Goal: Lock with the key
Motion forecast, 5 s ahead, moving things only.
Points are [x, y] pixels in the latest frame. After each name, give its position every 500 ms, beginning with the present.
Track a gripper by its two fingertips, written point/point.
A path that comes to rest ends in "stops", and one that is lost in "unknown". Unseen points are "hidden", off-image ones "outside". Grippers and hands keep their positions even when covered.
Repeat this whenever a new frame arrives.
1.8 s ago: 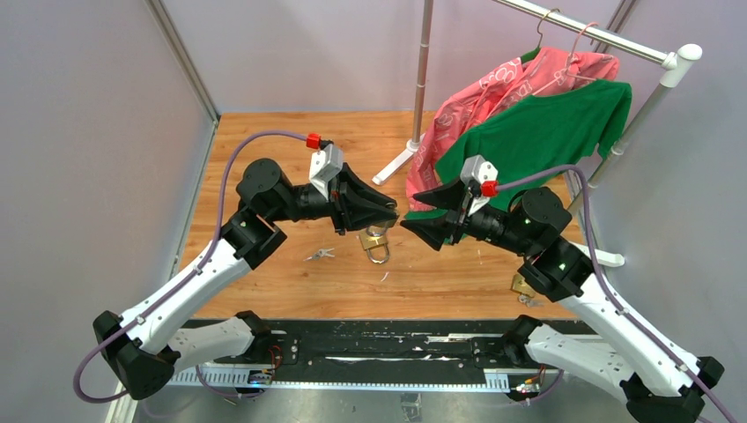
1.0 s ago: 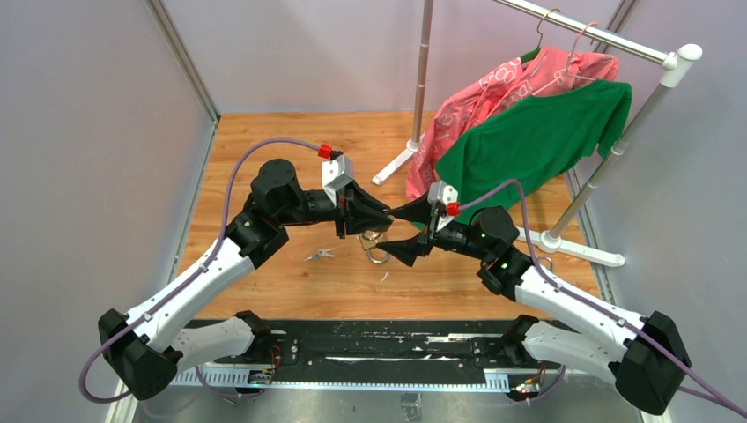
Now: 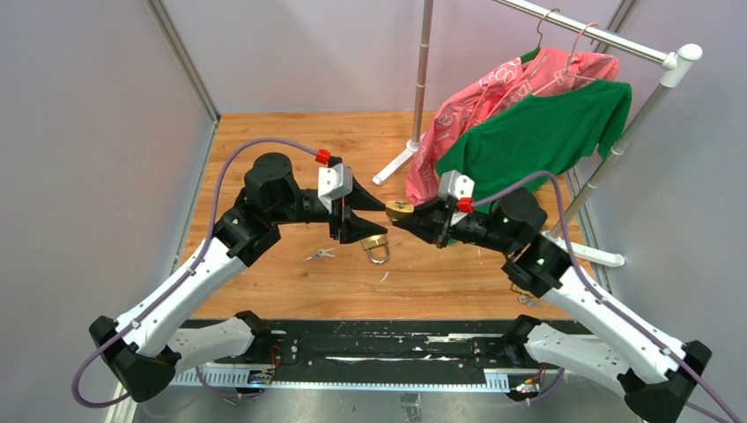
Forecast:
brass padlock: [400, 210] [404, 216] [406, 218] [407, 220] [407, 215] [398, 186] [384, 190] [371, 197] [381, 199] [394, 200] [406, 206]
robot's left gripper: [386, 206]/[388, 229] [388, 209]/[388, 234] [403, 216]/[404, 229] [405, 216]/[406, 227] [403, 216]/[403, 218] [389, 183]/[390, 185] [365, 191]/[366, 194] [361, 196]/[361, 199] [360, 192]/[361, 195] [388, 194]/[388, 197] [400, 204]/[400, 207]
robot's right gripper: [393, 219]/[395, 215] [404, 226]/[405, 221] [405, 228]/[406, 223] [406, 228]/[407, 223] [407, 230]/[416, 201] [407, 226]/[425, 193] [386, 208]/[394, 184] [383, 199]/[383, 199] [380, 198]/[380, 198] [407, 206]/[408, 205] [421, 209]/[421, 208]

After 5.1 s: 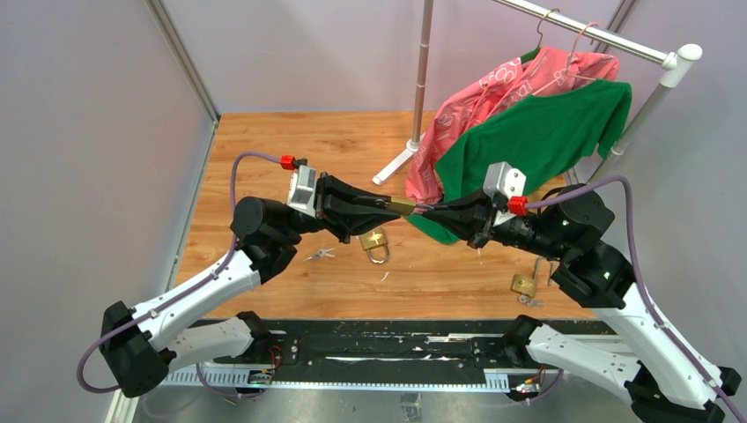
brass padlock: [407, 207] [404, 214] [403, 214] [397, 202] [391, 199] [396, 206] [395, 210] [400, 214] [414, 222] stops
robot's left gripper: [400, 205]/[400, 208] [399, 213]/[400, 219] [399, 214]/[399, 220] [397, 204]/[398, 211] [393, 195]/[394, 202] [401, 207]/[402, 214] [400, 210]/[400, 218] [403, 212]/[403, 219] [432, 233]/[431, 239] [427, 228]/[427, 234] [427, 228]/[426, 235]
robot's right gripper: [421, 210]/[421, 209] [416, 216]/[416, 216] [414, 215]/[414, 215] [406, 201]/[406, 201] [391, 199]/[392, 198] [404, 210]/[404, 209] [403, 214]/[403, 213] [406, 216]/[406, 216] stops

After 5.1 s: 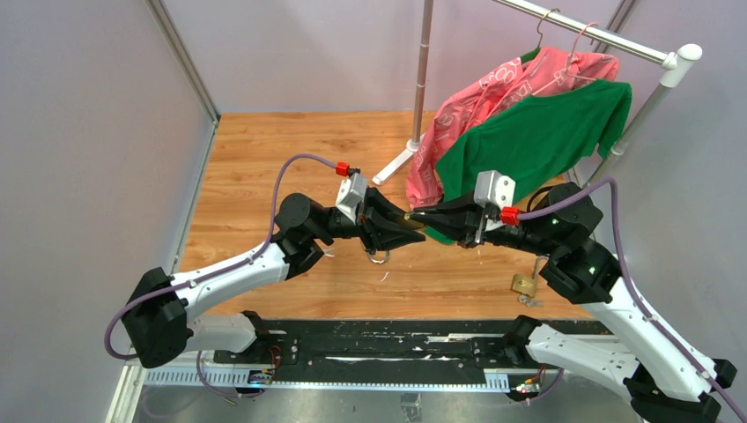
robot's left gripper: [427, 229]/[426, 235] [426, 228]/[425, 234] [426, 229]/[425, 235] [425, 228]/[424, 234] [422, 227]/[421, 233] [421, 221]/[421, 226] [421, 219]/[421, 225] [419, 218]/[419, 223] [415, 224]/[415, 229] stops
robot's right gripper: [409, 212]/[409, 211] [405, 211]/[405, 210] [405, 212]/[405, 211] [398, 211]/[398, 210] [398, 212]/[398, 211] [395, 205]/[395, 204] [395, 203]/[395, 202] [393, 198]/[393, 197] [391, 208]/[393, 203] [392, 217]/[395, 205] [394, 233]/[403, 195]

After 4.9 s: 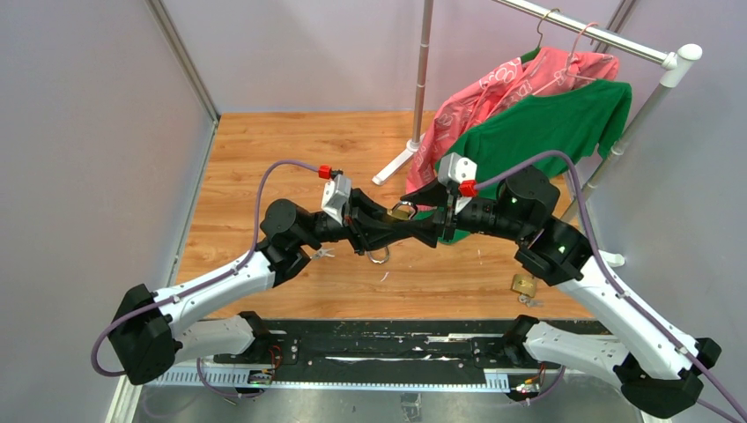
robot's right gripper: [393, 225]/[399, 201] [403, 230]/[412, 189] [410, 213]/[416, 189] [407, 209]/[409, 197] [406, 206]/[407, 204] [407, 209]/[407, 209] [402, 207]/[402, 207] [401, 207]/[401, 207] [400, 208]/[400, 208] [397, 204]/[397, 204] [396, 200]/[396, 200]

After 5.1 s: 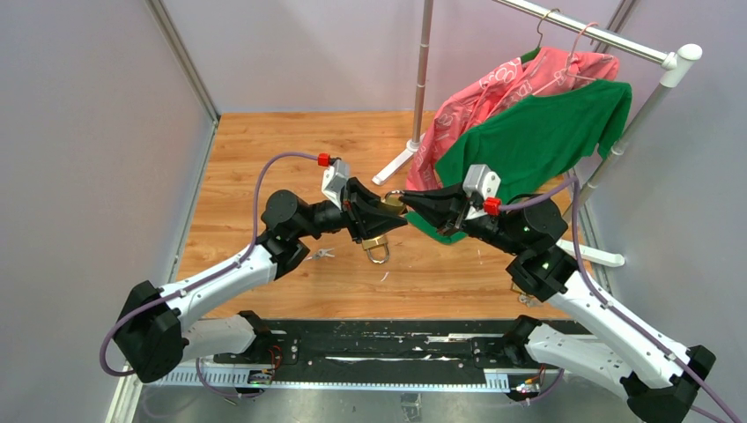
brass padlock: [392, 202] [390, 201] [389, 201] [389, 201] [387, 201] [386, 201] [385, 199] [383, 196] [381, 201] [381, 212] [381, 221]
robot's left gripper: [407, 213]/[408, 218] [405, 210]/[405, 215] [404, 211]/[405, 215] [402, 210]/[403, 215] [401, 210]/[402, 214] [400, 210]/[400, 215] [399, 207]/[399, 212] [397, 204]/[397, 209] [398, 209]/[398, 213] [395, 223]/[395, 228] [393, 232]/[393, 238]
robot's right gripper: [396, 199]/[396, 199] [393, 198]/[393, 198] [392, 199]/[392, 199] [392, 199]/[392, 199] [390, 198]/[390, 198] [388, 200]/[388, 200] [388, 198]/[388, 198] [384, 195]/[384, 195] [388, 199]/[388, 199] [388, 212]/[388, 212] [382, 226]/[384, 223]

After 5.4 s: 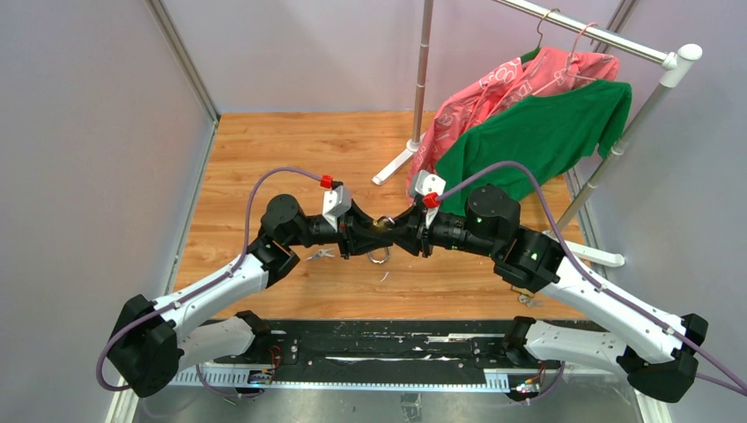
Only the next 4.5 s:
robot's right gripper: [380, 235]/[383, 226] [386, 245]/[393, 222] [388, 235]/[393, 214] [391, 221]/[392, 219] [394, 218]/[394, 217] [394, 219]/[394, 218] [391, 227]/[391, 226] [386, 226]/[386, 225] [382, 220]/[382, 219] [370, 209]/[371, 208]

